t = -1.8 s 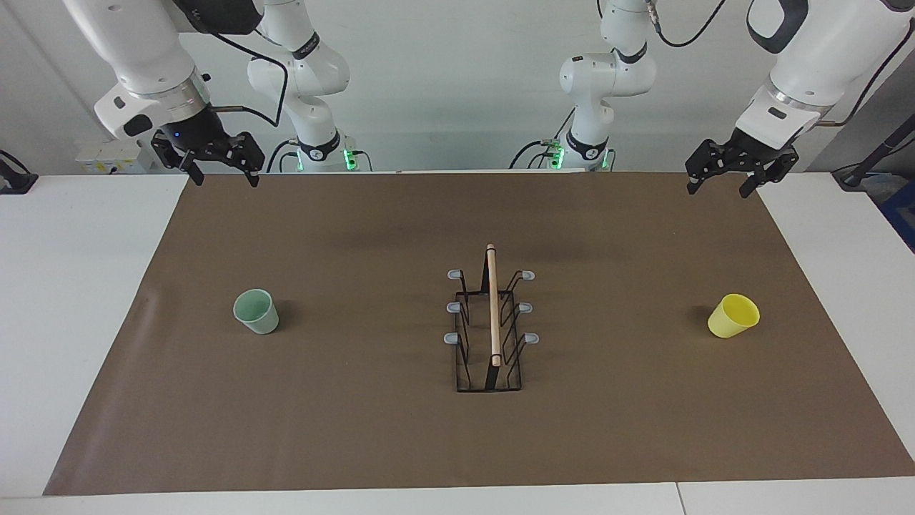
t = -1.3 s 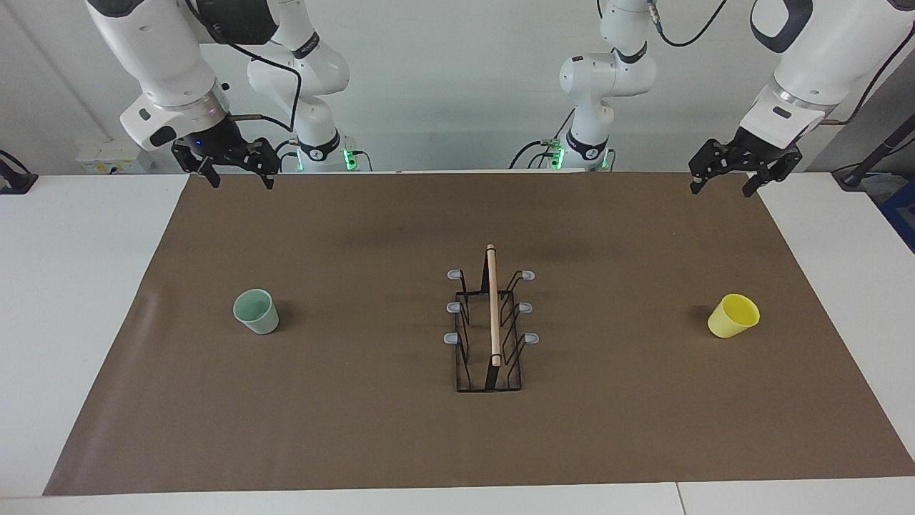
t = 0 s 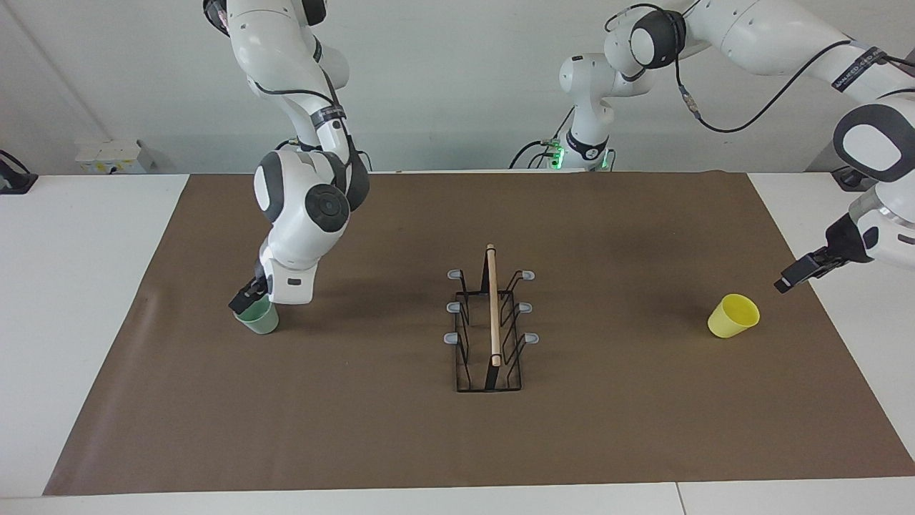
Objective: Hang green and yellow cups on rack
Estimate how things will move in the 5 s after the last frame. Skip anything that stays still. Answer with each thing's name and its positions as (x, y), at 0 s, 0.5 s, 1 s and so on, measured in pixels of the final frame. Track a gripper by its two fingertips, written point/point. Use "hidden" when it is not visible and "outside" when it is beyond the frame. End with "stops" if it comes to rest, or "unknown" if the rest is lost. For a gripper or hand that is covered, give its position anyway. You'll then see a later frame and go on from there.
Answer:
green cup: (256, 310) (256, 310) (256, 310) (256, 310) (253, 309) (250, 306) (257, 297) (276, 289) (321, 285) (366, 280) (398, 269)
robot's left gripper: (783, 286)/(816, 273) (794, 319)/(799, 291) (796, 333)/(782, 299) (777, 330)/(755, 296) (769, 331)/(746, 297) (782, 319)/(751, 289) (790, 318)/(757, 288) (766, 329)/(733, 301) (749, 326)/(715, 299) (746, 331)/(710, 306) (740, 338)/(704, 314)
robot's right gripper: (239, 307)/(271, 281) (264, 325)/(277, 292) (274, 329)/(277, 295) (266, 327)/(269, 293) (251, 332)/(254, 298) (246, 328)/(251, 305) (250, 319)/(263, 298) (266, 306)/(285, 286) (311, 301)/(333, 280) (357, 296)/(381, 273) (396, 292)/(419, 265)

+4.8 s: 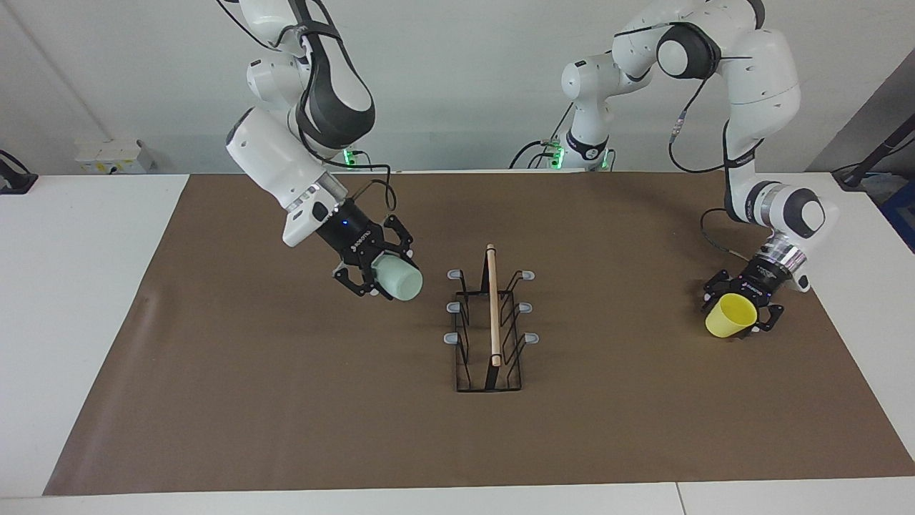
green cup: (397, 278) (401, 249) (423, 245) (445, 245) (450, 252) (452, 256) (452, 259) (454, 267) (455, 272) (453, 279) (453, 285)
yellow cup: (731, 315) (728, 315) (745, 303) (763, 290) (740, 283) (709, 276) (677, 275) (650, 277) (645, 275) (634, 261) (620, 245)
robot's left gripper: (743, 338)/(706, 313) (732, 338)/(705, 320) (752, 333)/(723, 316) (769, 317)/(740, 300) (743, 312)/(720, 291) (712, 303)/(697, 281) (682, 303)/(676, 279) (669, 303)/(665, 279) (660, 301)/(656, 277) (652, 279)/(648, 257) (641, 257)/(638, 237)
robot's right gripper: (391, 298)/(414, 273) (402, 273)/(424, 244) (432, 256)/(452, 227) (447, 263)/(465, 235) (455, 274)/(471, 247) (455, 273)/(472, 246) (453, 275)/(470, 249) (457, 284)/(474, 259) (457, 289)/(474, 264) (449, 293)/(473, 258) (396, 298)/(428, 266)

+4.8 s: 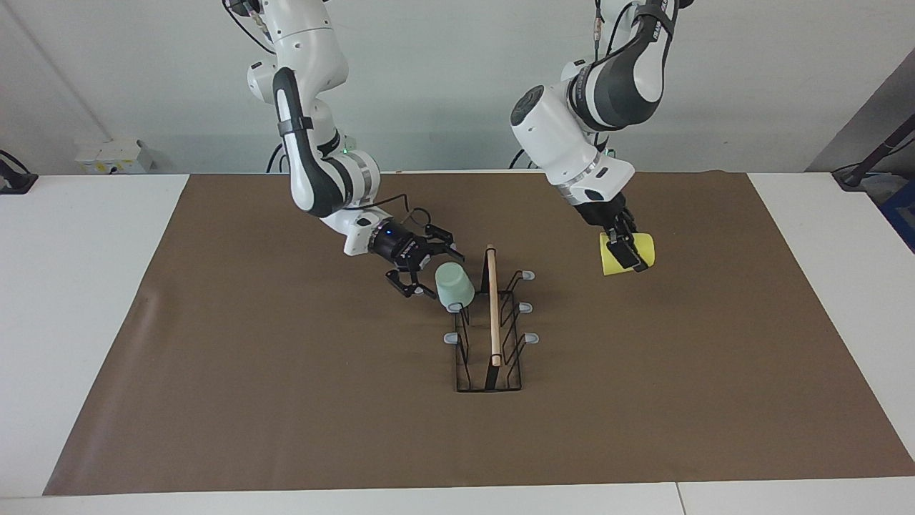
yellow cup: (626, 252) (612, 236) (574, 244) (552, 247) (543, 250) (536, 258) (537, 263) (535, 265) (527, 267) (521, 281) (517, 285)
robot's left gripper: (646, 269)/(642, 248) (626, 246)/(627, 227) (587, 258)/(595, 238) (560, 261)/(573, 241) (546, 266)/(563, 248) (543, 270)/(562, 253) (544, 278)/(563, 261) (542, 279)/(561, 263) (534, 278)/(553, 263) (522, 274)/(550, 253) (523, 269)/(550, 246)
robot's right gripper: (433, 296)/(460, 262) (352, 306)/(384, 277) (271, 313)/(299, 287) (242, 315)/(264, 285) (224, 308)/(255, 276) (212, 288)/(256, 264) (239, 255)/(288, 243) (230, 213)/(282, 209) (218, 176)/(269, 174) (210, 181)/(261, 180) (209, 188)/(260, 187)

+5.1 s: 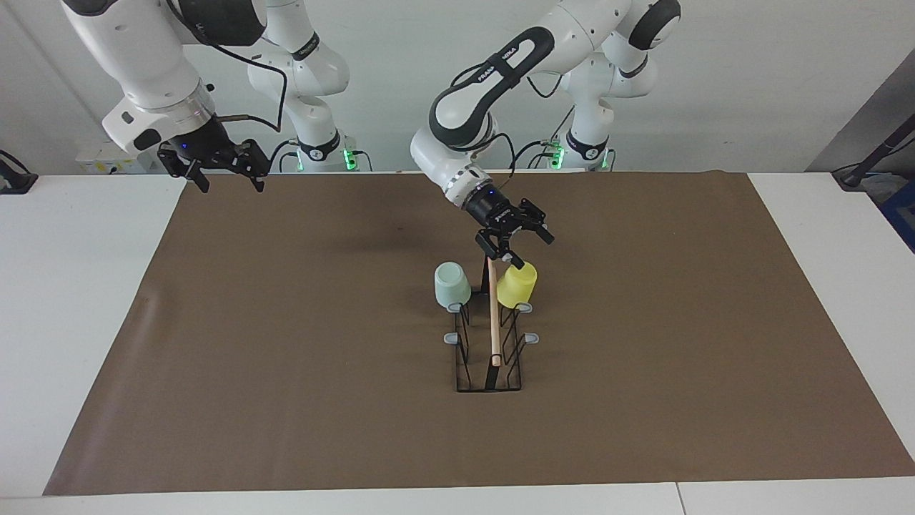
robot's left gripper: (527, 264)/(553, 241) (559, 253)/(583, 227) (618, 277)/(638, 250) (680, 275)/(699, 253) (717, 265)/(735, 246) (738, 270)/(753, 250) (752, 265)/(781, 239) (731, 226)/(773, 214) (708, 197)/(755, 194) (700, 188)/(749, 188) (705, 188)/(754, 188)

